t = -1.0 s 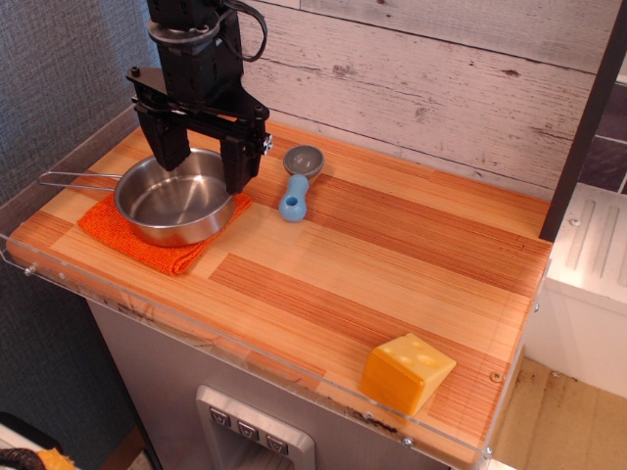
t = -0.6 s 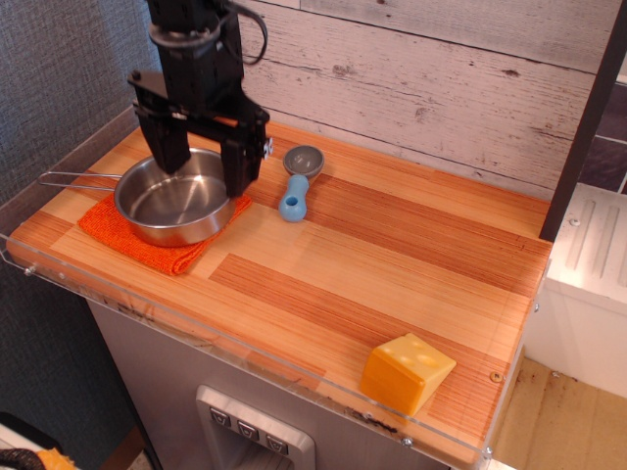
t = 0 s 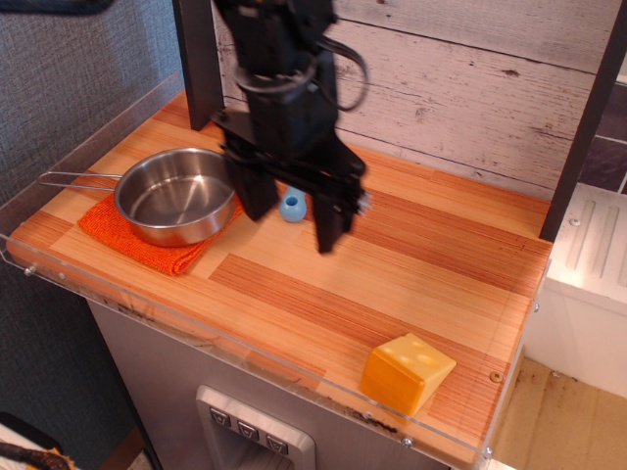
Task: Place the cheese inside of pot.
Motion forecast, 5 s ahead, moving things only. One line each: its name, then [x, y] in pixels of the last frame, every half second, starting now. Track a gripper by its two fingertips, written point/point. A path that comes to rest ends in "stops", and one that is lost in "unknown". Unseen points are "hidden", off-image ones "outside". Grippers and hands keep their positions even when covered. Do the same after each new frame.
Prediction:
yellow cheese wedge: [406, 373] [406, 373] [406, 373] [406, 373] [406, 373] [406, 373] [406, 373] [407, 373] [409, 374] [356, 291] [255, 161]
black robot gripper: [261, 215]/[329, 249] [321, 276]/[390, 313] [362, 321]/[432, 378] [378, 340]/[446, 400] [393, 358]/[459, 422] [383, 350]/[451, 414] [370, 340]/[437, 403] [371, 357]/[433, 416] [373, 370]/[430, 421] [318, 286]/[375, 328] [217, 162]/[272, 183]

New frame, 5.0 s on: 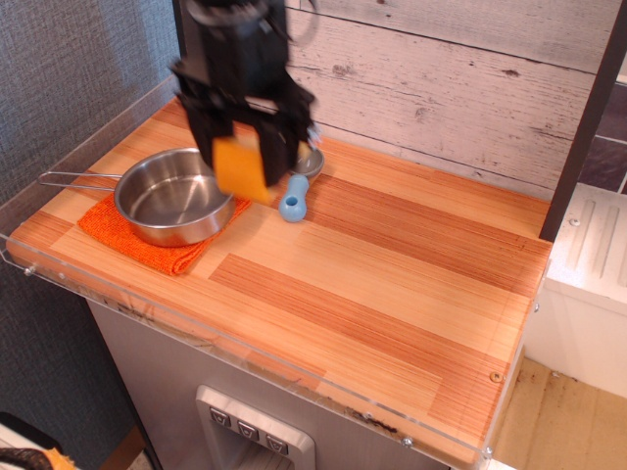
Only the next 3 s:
yellow cheese wedge: [255, 161] [199, 136] [176, 144] [170, 169] [165, 200] [169, 204] [173, 208]
black robot gripper: [217, 162]/[272, 183] [163, 138]/[218, 158] [142, 146]/[194, 167] [135, 161]/[187, 184] [129, 179]/[183, 203] [160, 176]/[217, 202] [190, 173]/[251, 201]

